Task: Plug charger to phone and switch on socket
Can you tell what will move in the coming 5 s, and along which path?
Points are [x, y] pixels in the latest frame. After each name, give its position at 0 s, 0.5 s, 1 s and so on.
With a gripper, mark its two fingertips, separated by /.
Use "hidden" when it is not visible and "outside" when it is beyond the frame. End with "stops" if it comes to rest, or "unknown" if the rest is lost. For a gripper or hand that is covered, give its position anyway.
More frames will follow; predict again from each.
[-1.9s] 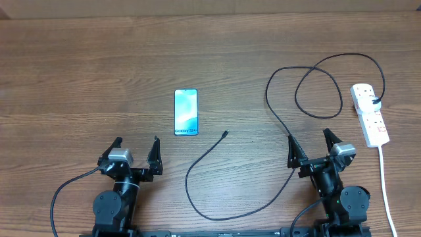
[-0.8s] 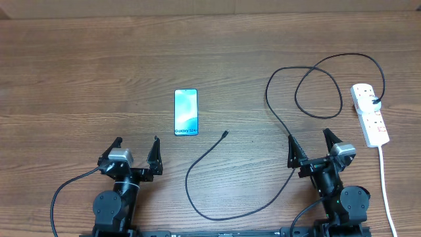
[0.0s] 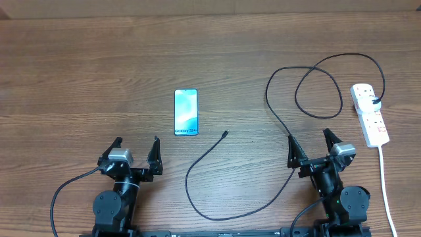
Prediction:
robot's left gripper: [120, 139]/[154, 140] [120, 139]/[154, 140] [120, 139]/[154, 140] [120, 139]/[154, 140] [120, 139]/[154, 140] [119, 139]/[153, 139] [116, 135]/[151, 136] [88, 96]/[135, 98] [108, 58]/[151, 60] [148, 74]/[175, 73] [170, 96]/[170, 96]

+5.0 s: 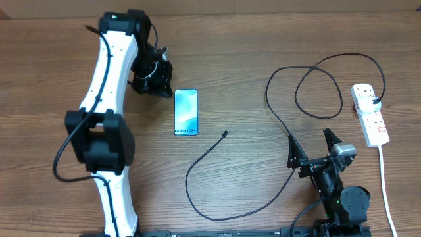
robot's left gripper: [170, 96]/[170, 96] [174, 106]/[179, 106] [169, 107]/[198, 104] [172, 113]/[200, 111] [171, 116]/[199, 114] [171, 115]/[199, 113] [171, 115]/[199, 113] [173, 112]/[201, 108] [179, 109]/[197, 105] [177, 106]/[194, 100] [169, 104]/[185, 96]
robot's right gripper: [292, 136]/[325, 130] [292, 136]/[325, 130] [292, 136]/[325, 130] [292, 136]/[325, 130] [292, 136]/[325, 130] [292, 136]/[325, 130] [285, 141]/[316, 132] [318, 129]/[360, 122] [290, 126]/[313, 122] [252, 120]/[274, 127] [212, 132]/[236, 139]

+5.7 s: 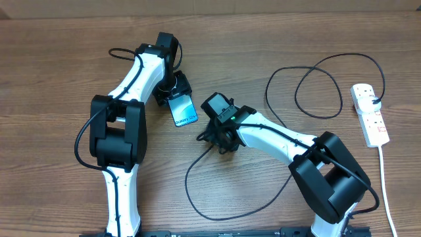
black charger cable: [289, 132] [289, 132] [289, 132] [289, 132] [289, 132] [295, 130] [302, 128] [308, 127] stops
robot's right gripper: [209, 137]/[222, 142] [223, 132]/[233, 139] [219, 134]/[226, 139] [221, 134]/[224, 135] [222, 134]/[222, 134] [222, 134]/[222, 134] [263, 121]/[263, 121] [266, 128]/[268, 129] [263, 132]/[270, 133] [264, 132]/[270, 133] [266, 129]/[274, 131]

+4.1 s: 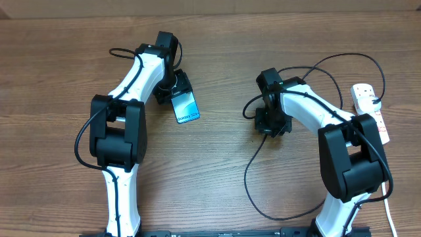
robot's left gripper: [170, 102]/[187, 94] [170, 102]/[187, 94] [170, 102]/[187, 94] [170, 102]/[186, 94] [170, 102]/[187, 94] [170, 102]/[186, 94] [168, 102]/[194, 91] [170, 107]/[191, 100] [168, 109]/[194, 101] [168, 113]/[195, 104] [173, 113]/[192, 108]
robot's right gripper: [263, 132]/[270, 133] [264, 131]/[270, 133] [268, 129]/[276, 131] [269, 129]/[273, 131] [269, 130]/[271, 131] [269, 131]/[269, 131] [264, 130]/[264, 130] [263, 130]/[263, 130] [262, 130]/[262, 130] [262, 130]/[262, 130] [258, 132]/[258, 132]

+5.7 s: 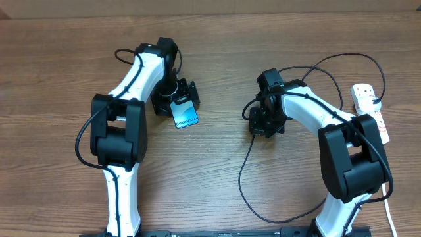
blue-screen smartphone: [182, 105] [181, 108] [180, 111] [181, 111] [187, 106] [188, 105] [191, 105] [190, 109] [190, 112] [190, 114] [190, 117]
robot's left gripper: [170, 116]/[196, 105] [170, 115]/[196, 106] [173, 118]/[192, 112] [172, 121]/[189, 115] [171, 118]/[197, 108] [174, 112]/[201, 103] [179, 110]/[200, 104] [179, 112]/[198, 109] [176, 116]/[203, 113] [175, 106]/[202, 102] [180, 105]/[199, 103]
robot's right gripper: [254, 133]/[255, 133] [253, 133]/[254, 133] [253, 136]/[253, 136] [230, 143]/[230, 143] [234, 142]/[237, 142] [236, 135]/[263, 136] [246, 110]/[277, 111] [268, 120]/[300, 119] [216, 115]/[243, 117] [216, 115]/[242, 117] [216, 112]/[242, 113]

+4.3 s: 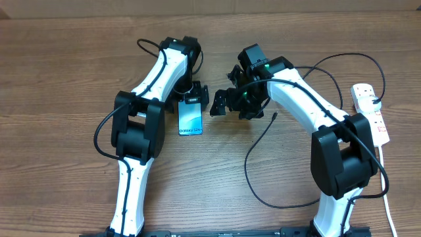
blue-screen smartphone: [190, 113] [190, 116] [190, 119] [190, 121] [190, 124] [188, 125] [186, 126] [190, 123] [191, 117] [191, 118] [194, 117]
robot's left gripper: [173, 110]/[202, 107] [179, 104]/[201, 101] [179, 108]/[198, 107] [183, 115]/[202, 113] [181, 116]/[205, 113] [181, 116]/[207, 111] [180, 116]/[206, 111] [199, 110]/[212, 102] [212, 101]/[216, 94] stops
robot's right gripper: [213, 114]/[239, 116] [217, 114]/[244, 116] [208, 115]/[231, 117] [181, 126]/[202, 127] [184, 122]/[198, 124] [190, 122]/[194, 122] [192, 123]/[192, 123] [194, 124]/[194, 124] [197, 116]/[197, 116] stops

